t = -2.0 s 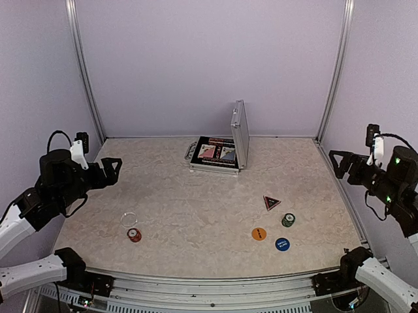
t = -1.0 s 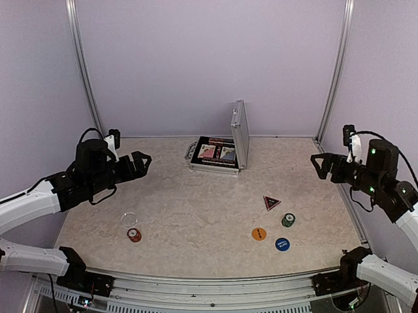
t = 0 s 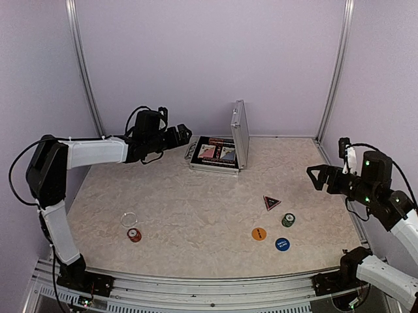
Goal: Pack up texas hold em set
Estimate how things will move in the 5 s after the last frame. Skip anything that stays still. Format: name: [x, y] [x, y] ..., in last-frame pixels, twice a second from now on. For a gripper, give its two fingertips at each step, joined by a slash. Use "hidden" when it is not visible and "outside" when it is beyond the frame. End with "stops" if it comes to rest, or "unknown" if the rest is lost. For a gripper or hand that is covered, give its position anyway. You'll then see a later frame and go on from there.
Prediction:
aluminum poker case: [223, 145] [223, 145] [223, 145] [223, 145] [223, 145] [223, 145] [223, 145] [224, 147] [228, 149] [235, 150] [239, 152]
robot's left gripper: [171, 139]/[190, 133] [183, 141]/[200, 136] [188, 139]/[203, 134] [187, 147]/[202, 142] [189, 152]/[203, 147] [192, 153]/[202, 149] [192, 153]/[199, 151] [193, 157]/[200, 155] [196, 169]/[204, 166] [207, 181]/[217, 178] [222, 191]/[232, 188]

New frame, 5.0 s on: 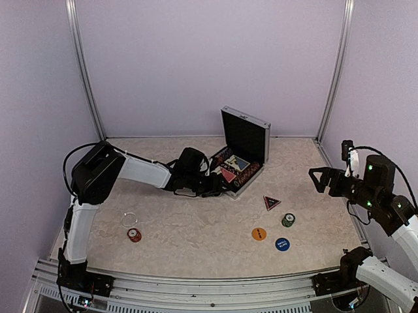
aluminum poker case: [240, 153] [239, 157] [239, 158] [239, 158] [239, 158] [239, 158] [239, 158] [239, 158] [237, 158] [235, 158] [232, 159]
robot's left gripper: [223, 192]/[233, 189] [235, 200]/[246, 197] [227, 196]/[238, 191] [210, 174]/[222, 167] [201, 185]/[216, 176] [198, 175]/[213, 166] [200, 168]/[213, 158] [200, 173]/[214, 163] [203, 177]/[216, 166] [204, 178]/[216, 168] [201, 185]/[214, 174]
robot's right gripper: [310, 171]/[329, 174] [310, 171]/[329, 174] [308, 172]/[328, 175] [305, 175]/[321, 178] [296, 173]/[296, 173] [279, 170]/[279, 170] [269, 166]/[269, 166] [266, 165]/[266, 165] [267, 168]/[267, 168] [264, 169]/[264, 169] [256, 165]/[256, 165]

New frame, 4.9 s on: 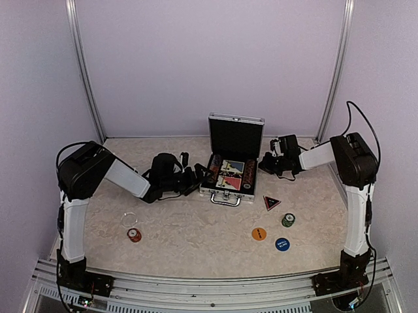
robot's left gripper: [202, 184]/[214, 173] [198, 187]/[210, 176] [190, 173]/[205, 163] [167, 172]/[191, 166] [142, 185]/[166, 177] [122, 214]/[150, 210] [116, 222]/[143, 219] [122, 228]/[147, 224] [126, 234]/[150, 231] stops
robot's right gripper: [258, 165]/[258, 165] [250, 164]/[250, 164] [254, 157]/[256, 158] [268, 150]/[285, 154] [280, 159]/[298, 162] [279, 169]/[296, 171] [281, 171]/[297, 171] stops

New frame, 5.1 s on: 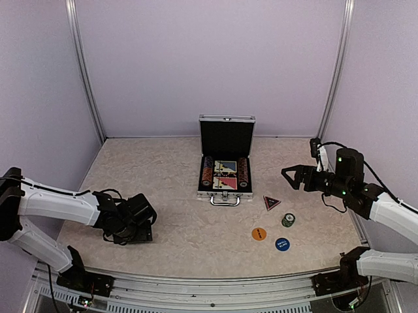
robot's left gripper: [127, 236]/[149, 234] [128, 236]/[148, 234] [130, 236]/[148, 235] [131, 237]/[147, 235] [131, 237]/[145, 235] [131, 237]/[142, 236] [131, 237]/[142, 236] [131, 237]/[142, 236] [136, 234]/[147, 233] [145, 227]/[156, 227] [155, 226]/[166, 229]
robot's right gripper: [282, 171]/[299, 172] [282, 171]/[299, 172] [282, 171]/[299, 172] [282, 172]/[299, 172] [282, 173]/[299, 173] [283, 172]/[299, 173] [283, 172]/[299, 173] [283, 172]/[299, 173] [283, 172]/[299, 173] [282, 173]/[297, 174] [269, 184]/[281, 188]

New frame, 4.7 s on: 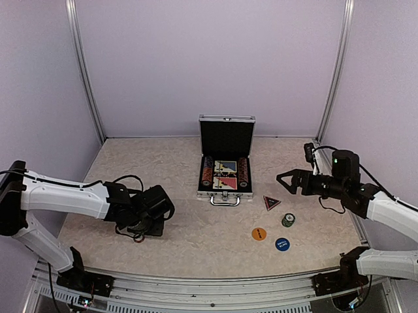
robot's left gripper: [149, 226]/[160, 227] [160, 228]/[171, 232] [173, 233]/[184, 238] [184, 238]/[194, 244] [187, 241]/[197, 248] stops
robot's right gripper: [277, 178]/[292, 179] [260, 188]/[271, 191] [229, 205]/[240, 208] [209, 218]/[219, 221] [199, 224]/[207, 229] [193, 230]/[201, 236] [192, 236]/[199, 241] [190, 238]/[196, 243] [190, 238]/[193, 242] [190, 240]/[192, 243] [190, 241]/[191, 244]

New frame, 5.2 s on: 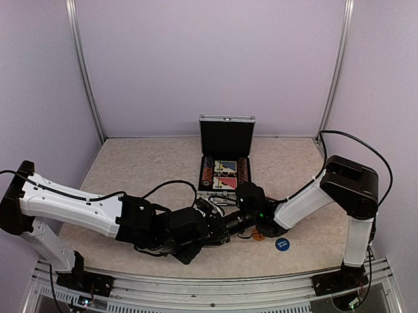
red poker chip stack: hidden hidden hidden hidden hidden [198, 235] [202, 220] [206, 201] [210, 182] stops
robot's left gripper: [188, 243]/[199, 249] [188, 243]/[198, 249] [187, 242]/[199, 250] [186, 239]/[203, 250] [182, 235]/[205, 249] [176, 231]/[204, 245] [156, 224]/[184, 233] [146, 224]/[173, 229] stops
robot's right gripper: [189, 241]/[191, 244] [189, 241]/[191, 244] [189, 241]/[191, 243] [189, 242]/[191, 244] [191, 240]/[192, 242] [197, 231]/[199, 233] [201, 214]/[204, 215] [204, 193]/[207, 194] [209, 178]/[212, 177] [207, 179]/[210, 177] [206, 177]/[209, 174]

